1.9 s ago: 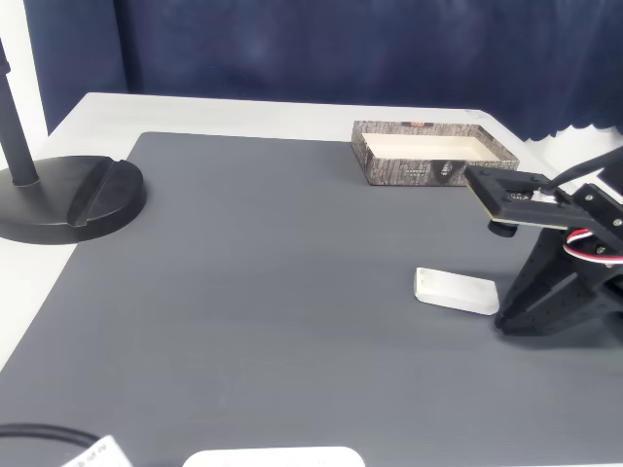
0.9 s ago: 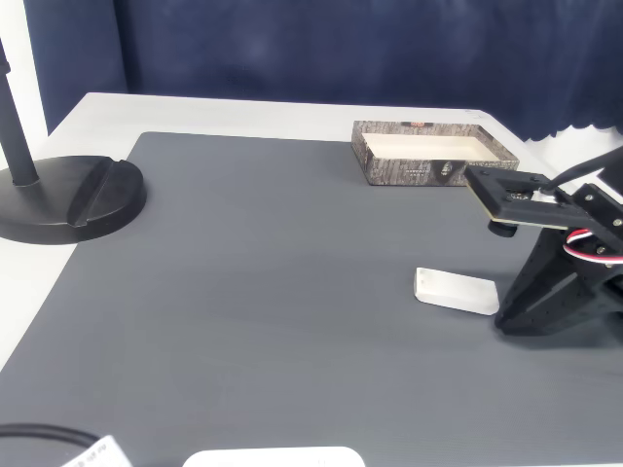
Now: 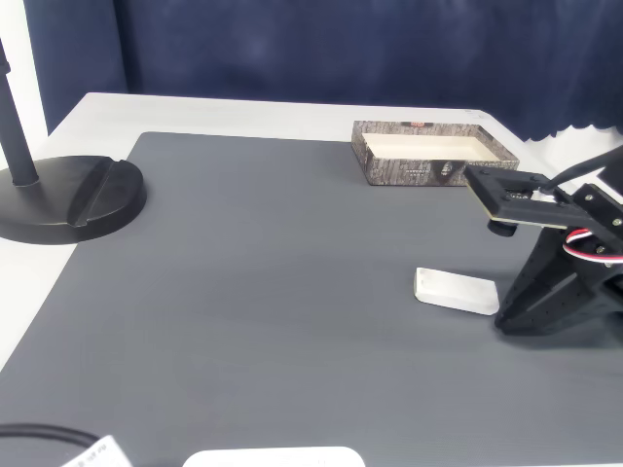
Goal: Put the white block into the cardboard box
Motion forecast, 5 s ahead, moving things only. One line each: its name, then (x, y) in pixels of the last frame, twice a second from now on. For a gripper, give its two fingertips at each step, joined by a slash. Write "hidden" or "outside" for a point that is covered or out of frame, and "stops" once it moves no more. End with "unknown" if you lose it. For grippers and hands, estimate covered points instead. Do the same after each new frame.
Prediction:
black robot gripper: (505, 332)/(497, 323) (521, 316)/(513, 308) (511, 298)/(504, 290) (496, 279)/(489, 271) (481, 260)/(474, 252) (478, 256)/(473, 248) (475, 265)/(469, 247) (472, 277)/(464, 246) (471, 291)/(461, 253) (471, 305)/(460, 267) (472, 316)/(459, 277)

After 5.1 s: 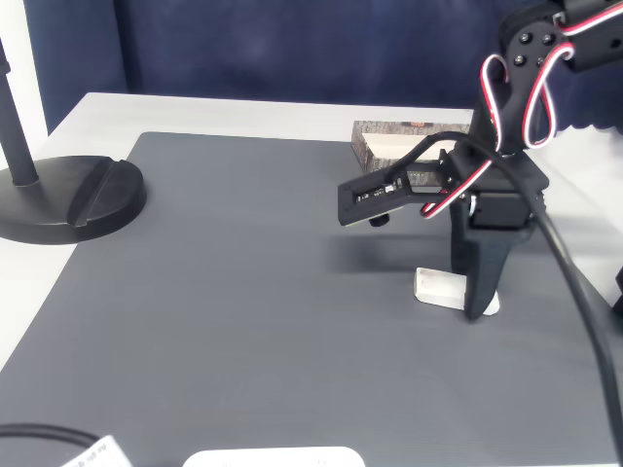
white block: (457, 291) (456, 290) (457, 280) (461, 230) (466, 181) (468, 140) (455, 138) (442, 135) (431, 134) (428, 142) (426, 147)
black robot gripper: (472, 318)/(458, 279) (468, 314)/(456, 281) (465, 300)/(456, 272) (468, 247)/(462, 224) (471, 193)/(467, 175) (471, 150)/(470, 136) (459, 147)/(457, 133) (447, 144)/(444, 131) (437, 144)/(432, 131) (435, 151)/(426, 137) (436, 156)/(423, 140)

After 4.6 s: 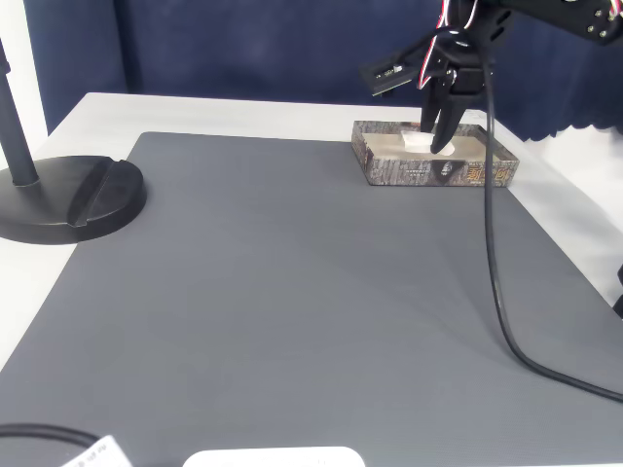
white block: (427, 143) (425, 148) (423, 153) stops
black robot gripper: (434, 153)/(425, 138) (437, 157)/(423, 141) (440, 161)/(421, 143) (442, 157)/(419, 136) (450, 131)/(426, 105) (479, 156)/(461, 137) (509, 181)/(496, 169) (537, 216)/(528, 209) (559, 290)/(548, 281) (540, 318)/(529, 309) (523, 329)/(513, 320)

